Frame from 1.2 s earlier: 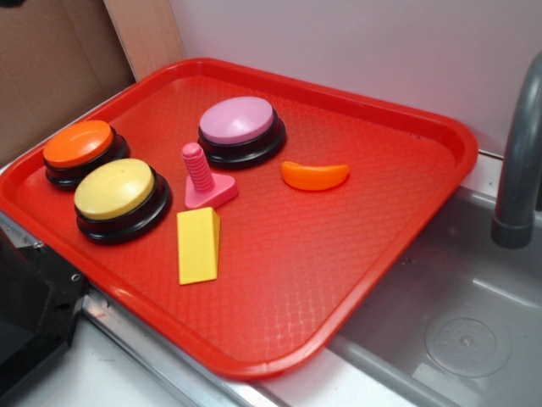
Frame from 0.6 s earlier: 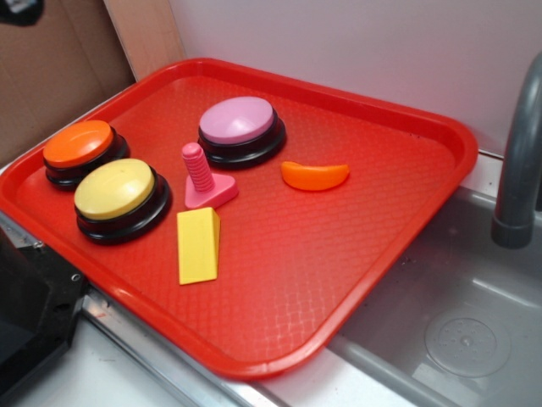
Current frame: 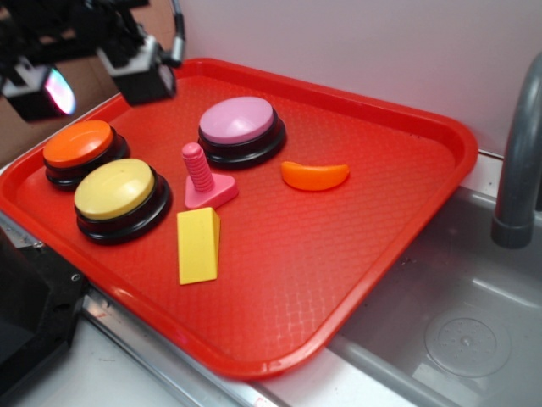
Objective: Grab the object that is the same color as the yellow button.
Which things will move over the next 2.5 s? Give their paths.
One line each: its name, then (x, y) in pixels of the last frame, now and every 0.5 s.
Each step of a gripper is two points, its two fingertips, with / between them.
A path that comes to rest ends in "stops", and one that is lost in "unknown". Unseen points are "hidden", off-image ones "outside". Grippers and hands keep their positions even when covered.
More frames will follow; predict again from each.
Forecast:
yellow wedge block: (198, 245) (199, 245) (206, 243) (195, 222) (172, 190) (134, 102)
black robot gripper: (54, 113)/(137, 99) (125, 191)/(201, 173) (164, 227)/(233, 213) (167, 221)/(230, 211) (145, 186)/(205, 181) (113, 94)/(172, 99)

